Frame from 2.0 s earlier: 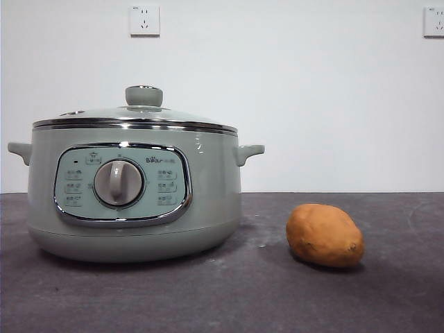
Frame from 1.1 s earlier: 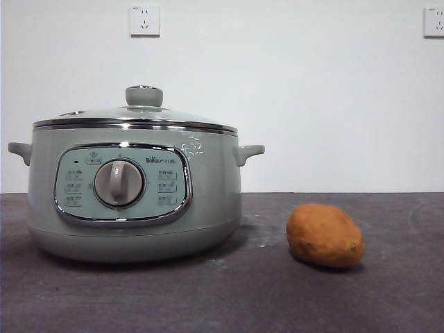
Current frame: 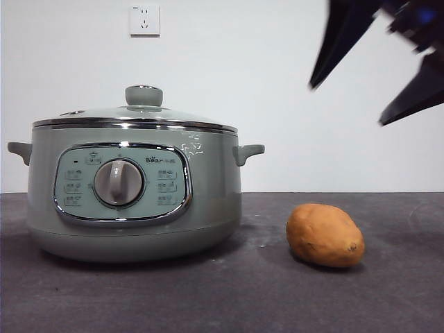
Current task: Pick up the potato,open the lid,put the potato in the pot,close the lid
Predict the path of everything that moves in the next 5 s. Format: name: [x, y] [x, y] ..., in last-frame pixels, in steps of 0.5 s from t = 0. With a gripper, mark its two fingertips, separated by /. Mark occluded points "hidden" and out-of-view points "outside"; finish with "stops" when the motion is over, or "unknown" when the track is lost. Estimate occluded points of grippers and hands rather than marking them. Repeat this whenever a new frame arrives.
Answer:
orange-brown potato: [325, 236] [325, 236] [343, 224] [386, 102] [400, 82] [382, 69] [270, 23] [165, 104] hidden hidden hidden
glass pot lid with knob: [136, 116] [136, 116] [136, 116] [136, 116] [136, 116] [135, 112] [95, 7] hidden hidden hidden [90, 31]
left gripper: outside outside outside [112, 51]/[147, 35] [123, 97]/[162, 93] [126, 100]/[164, 99] outside outside outside outside outside
right gripper: [312, 87]/[382, 123] [282, 227]/[360, 230] [303, 232]/[373, 221] [341, 109]/[421, 100] [354, 90]/[435, 78] [337, 73]/[420, 68] [236, 13]/[297, 31] [136, 104]/[189, 109] [114, 179]/[166, 182] [140, 107]/[194, 115] outside

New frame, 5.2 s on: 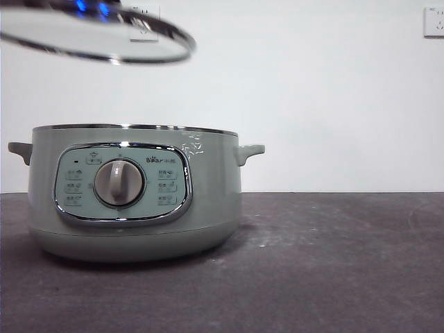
glass pot lid with knob: [90, 31] [124, 97] [137, 103] [137, 109] [139, 117] stops
left gripper: outside [119, 78]/[156, 79] [130, 85]/[167, 87] [130, 93]/[167, 95] [131, 105]/[168, 105] [130, 104]/[167, 100] [114, 24]/[149, 21] outside outside [35, 38]/[41, 32] outside

